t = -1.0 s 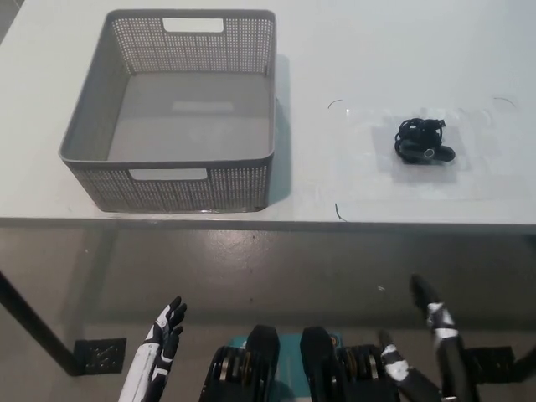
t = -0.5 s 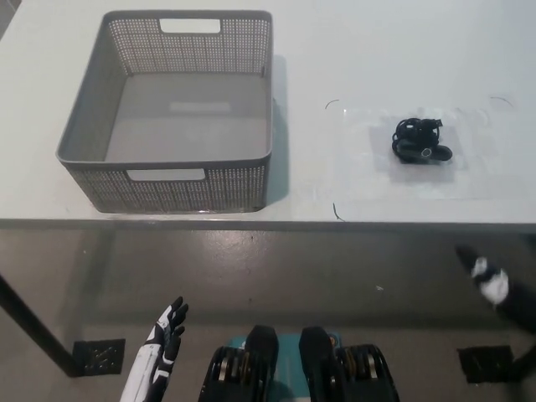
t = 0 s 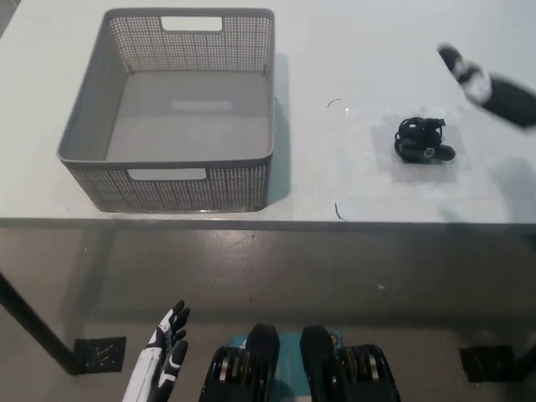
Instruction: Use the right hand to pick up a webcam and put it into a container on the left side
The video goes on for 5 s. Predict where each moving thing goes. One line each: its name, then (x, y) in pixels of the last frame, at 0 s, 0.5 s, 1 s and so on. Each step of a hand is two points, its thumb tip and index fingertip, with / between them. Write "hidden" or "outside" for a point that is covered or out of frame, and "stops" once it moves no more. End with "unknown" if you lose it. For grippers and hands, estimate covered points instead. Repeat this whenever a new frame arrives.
black webcam with coiled cable: (425, 141) (425, 141) (425, 141) (425, 141) (425, 141) (425, 141) (431, 140) (435, 137) (439, 128) (444, 68) (432, 15)
left robot hand: (183, 343)/(182, 301) (186, 348)/(187, 310) (194, 358)/(194, 318) (198, 358)/(195, 319) (202, 359)/(196, 319) (199, 359)/(195, 320) (197, 359)/(194, 319) (194, 355)/(194, 316) (194, 352)/(193, 311) stops
right robot hand: (441, 48)/(534, 0) (386, 9)/(444, 0) (394, 40)/(423, 0) (382, 81)/(415, 25) (363, 126)/(394, 73) (389, 157)/(418, 111) (398, 155)/(423, 111) (409, 145)/(427, 111) (417, 132)/(437, 110) (429, 60)/(453, 42) (419, 9)/(444, 5)

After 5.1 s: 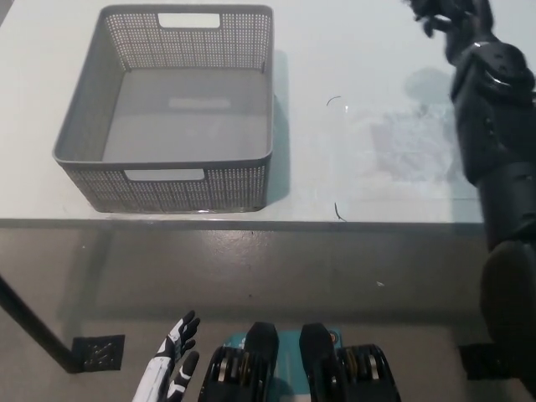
black webcam with coiled cable: (429, 5) (288, 6) (179, 27) (173, 88) (167, 137) (172, 146) stops
left robot hand: (195, 352)/(193, 312) (198, 354)/(196, 313) (206, 358)/(208, 316) (223, 348)/(223, 312) (223, 348)/(226, 308) (223, 349)/(227, 309) (223, 349)/(227, 311) (220, 350)/(224, 312) (210, 344)/(216, 303) (194, 329)/(201, 288) (178, 322)/(185, 281)
right robot hand: (415, 0)/(441, 0) (276, 0)/(295, 0) (176, 10)/(194, 0) (162, 81)/(181, 61) (151, 124)/(178, 75) (157, 71)/(191, 16) (263, 11)/(302, 0) (360, 69)/(414, 40) (421, 244)/(474, 173) (400, 365)/(442, 300) (375, 382)/(410, 325)

